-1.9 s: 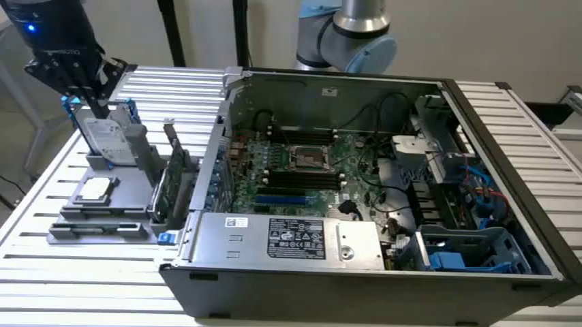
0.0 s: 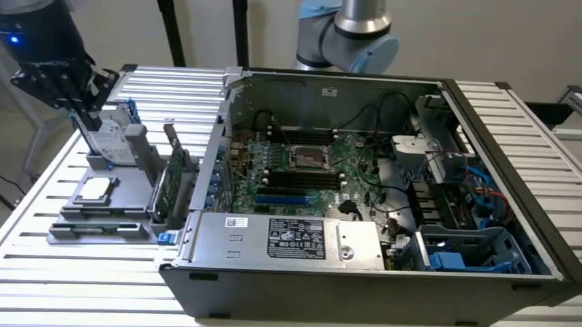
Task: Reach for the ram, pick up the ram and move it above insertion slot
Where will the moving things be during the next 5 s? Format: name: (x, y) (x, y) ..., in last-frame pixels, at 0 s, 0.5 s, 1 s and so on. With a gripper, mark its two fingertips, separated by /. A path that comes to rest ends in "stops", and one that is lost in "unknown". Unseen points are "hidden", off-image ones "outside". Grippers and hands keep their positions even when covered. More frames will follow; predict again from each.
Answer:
gripper: (98, 127)/(98, 127) (92, 137)/(92, 137) (85, 148)/(85, 148) (78, 156)/(77, 156) (74, 157)/(73, 157) (73, 157)/(73, 157) (73, 157)/(72, 157) (70, 153)/(70, 153) (68, 150)/(67, 150) stops

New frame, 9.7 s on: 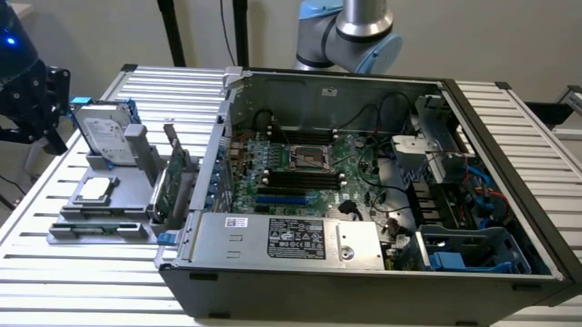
gripper: (63, 152)/(62, 152) (63, 152)/(63, 153) (64, 151)/(62, 154) (68, 146)/(57, 160) (73, 144)/(55, 167) (75, 148)/(58, 173) (76, 153)/(62, 177) (77, 157)/(65, 182) (77, 163)/(68, 189) (78, 171)/(69, 196) (80, 176)/(71, 202)

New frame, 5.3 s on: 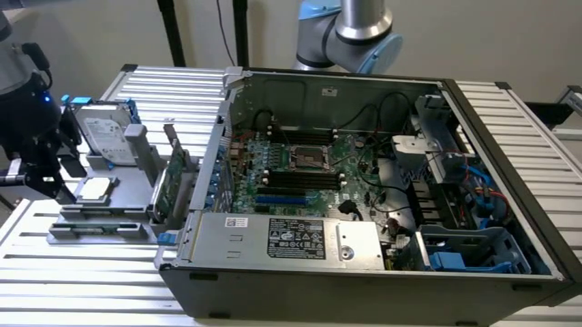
gripper: (81, 180)/(72, 205) (82, 186)/(74, 212) (84, 192)/(75, 218) (86, 197)/(78, 222) (88, 200)/(80, 226) (91, 204)/(83, 229) (94, 207)/(85, 233) (96, 211)/(88, 236) (99, 214)/(90, 240) (100, 218)/(92, 243) (102, 220)/(94, 245)

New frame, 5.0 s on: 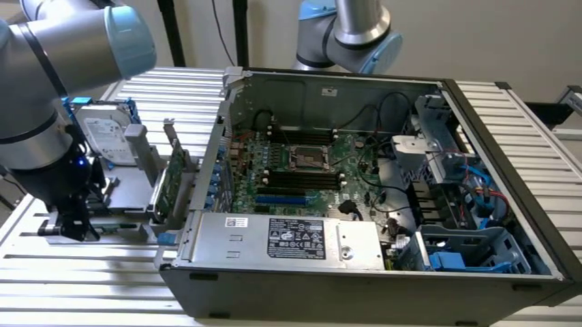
gripper: (102, 220)/(94, 245) (103, 221)/(95, 245) (102, 228)/(98, 241) (101, 230)/(99, 239) (100, 233)/(100, 235) stops

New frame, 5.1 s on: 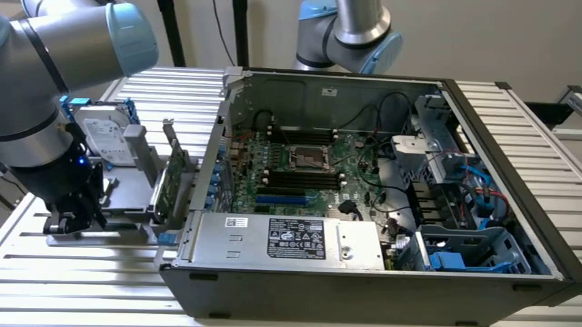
green RAM stick: (95, 227) (93, 225) (91, 223) (88, 219) (85, 214) (82, 209) (79, 201) (76, 191) (80, 181) (84, 170) (88, 160)
gripper: (99, 230)/(98, 232) (98, 229)/(98, 231) (97, 227)/(97, 229) (96, 225)/(95, 227) (92, 219)/(91, 221) (87, 211)/(87, 213) (84, 201)/(83, 203) (84, 191)/(83, 193) (92, 180)/(91, 182) (101, 168)/(100, 170) (105, 157)/(105, 158)

